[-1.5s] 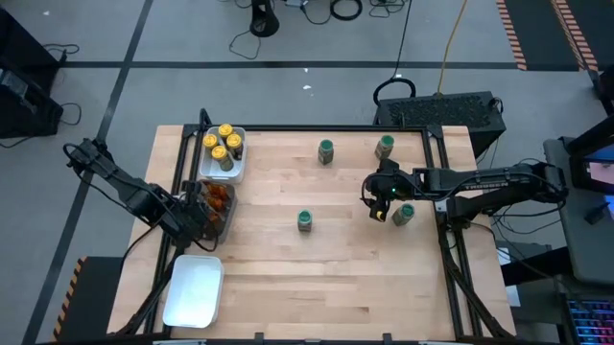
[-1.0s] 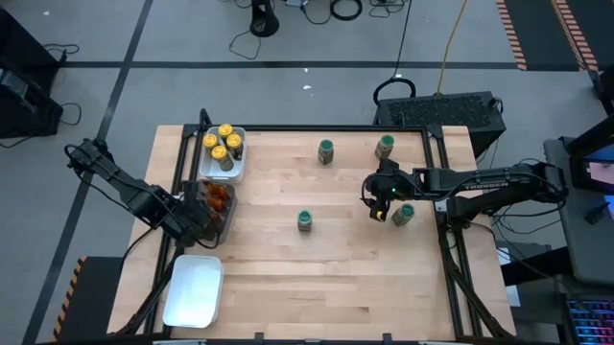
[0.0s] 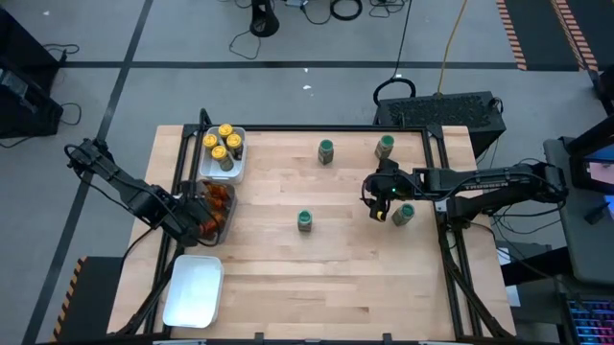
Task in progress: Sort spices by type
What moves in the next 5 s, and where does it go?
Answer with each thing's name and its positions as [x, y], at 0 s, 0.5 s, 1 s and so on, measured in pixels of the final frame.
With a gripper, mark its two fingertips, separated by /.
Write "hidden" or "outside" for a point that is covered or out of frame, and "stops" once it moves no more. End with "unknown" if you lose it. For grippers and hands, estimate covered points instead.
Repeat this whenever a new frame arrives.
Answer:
robot's left gripper: [204, 211]/[205, 219] [218, 215]/[219, 224] [216, 210]/[219, 218] [225, 206]/[226, 214] [210, 206]/[212, 214] [205, 201]/[207, 209] [212, 203]/[214, 210] [209, 201]/[212, 212] [213, 202]/[216, 214] [214, 212]/[214, 212] [214, 210]/[214, 210]

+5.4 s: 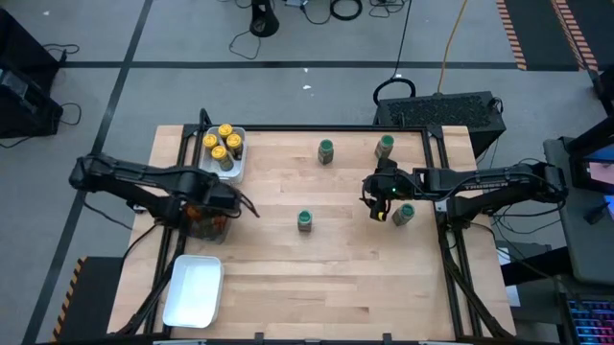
robot's left gripper: [216, 212]/[216, 212] [201, 223]/[201, 223] [195, 227]/[195, 227] [190, 222]/[190, 227] [185, 220]/[187, 230] [188, 221]/[192, 232] [189, 217]/[196, 225] [190, 216]/[198, 223] [192, 211]/[200, 218] stops

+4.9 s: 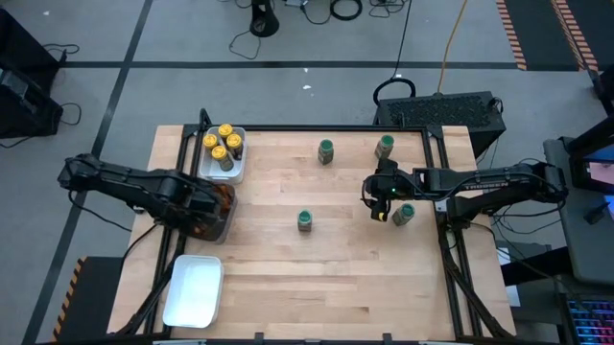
robot's left gripper: [190, 211]/[199, 218] [192, 213]/[200, 219] [195, 220]/[195, 220] [203, 213]/[203, 213] [205, 213]/[205, 214] [206, 209]/[207, 216] [202, 210]/[203, 217] [204, 200]/[205, 207] [256, 188]/[257, 196] [298, 195]/[298, 203] [313, 200]/[313, 207]

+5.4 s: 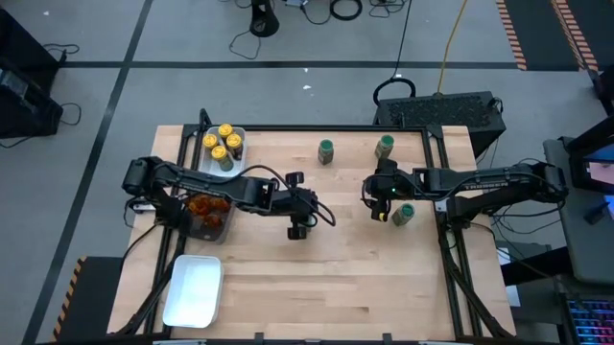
robot's left gripper: [314, 201]/[314, 209] [314, 200]/[315, 211] [314, 199]/[317, 222] [308, 208]/[310, 231] [308, 211]/[310, 227] [300, 221]/[301, 234] [265, 236]/[267, 251] [212, 252]/[222, 263] [194, 260]/[206, 267] [196, 261]/[209, 266] [204, 263]/[218, 268]
robot's right gripper: [361, 199]/[364, 183] [361, 199]/[364, 183] [361, 199]/[364, 183] [361, 199]/[364, 183] [361, 199]/[364, 183] [361, 199]/[364, 183] [361, 199]/[364, 183] [360, 198]/[363, 183] [360, 199]/[363, 183] [358, 198]/[362, 182] [362, 166]/[369, 152]

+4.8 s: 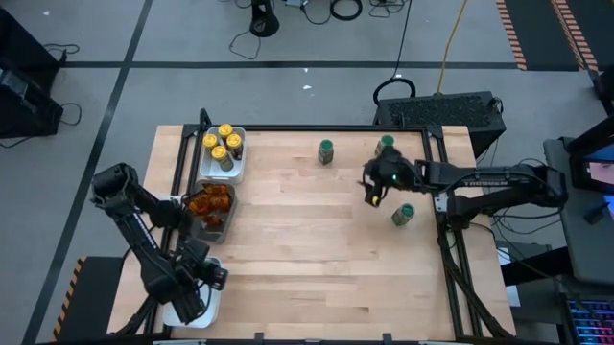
green-capped spice bottle: [384, 148] hidden [384, 148] [384, 148] [384, 148] [384, 148] [384, 148] [375, 161] [345, 201] [318, 235] [298, 257]
robot's left gripper: [201, 262]/[215, 267] [202, 264]/[216, 269] [197, 265]/[217, 273] [195, 254]/[215, 264] [230, 203]/[247, 217] [239, 193]/[258, 207] [241, 196]/[259, 210] [241, 197]/[258, 211] [241, 200]/[259, 215] [243, 204]/[260, 219] [242, 207]/[259, 223]
robot's right gripper: [357, 182]/[363, 168] [366, 150]/[375, 138] [373, 143]/[383, 132] [383, 135]/[394, 126] [379, 144]/[390, 136] [381, 146]/[392, 138] [383, 146]/[391, 140] [379, 157]/[386, 151] [350, 197]/[352, 188] [310, 248]/[308, 237] [290, 269]/[288, 257]

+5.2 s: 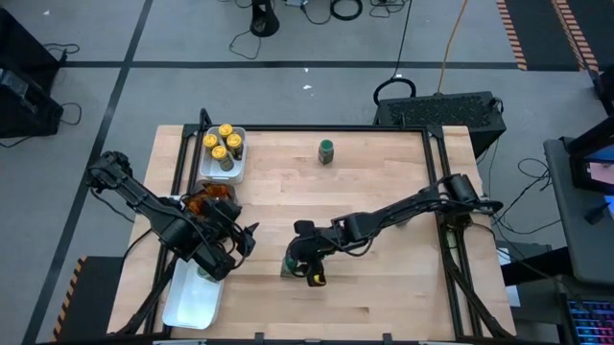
green-capped spice bottle: [290, 266] [290, 267] [291, 268] [291, 268] [291, 268] hidden hidden hidden [215, 267] [211, 270] [207, 271]
robot's left gripper: [242, 207]/[259, 223] [242, 207]/[259, 223] [268, 223]/[281, 242] [291, 244]/[300, 266] [292, 251]/[299, 274] [292, 252]/[300, 274] [293, 255]/[299, 274] [293, 258]/[297, 272] [242, 259]/[249, 271] [199, 266]/[209, 275] [180, 258]/[193, 265]
robot's right gripper: [291, 269]/[289, 257] [293, 272]/[289, 253] [305, 247]/[303, 226] [347, 238]/[347, 217] stops

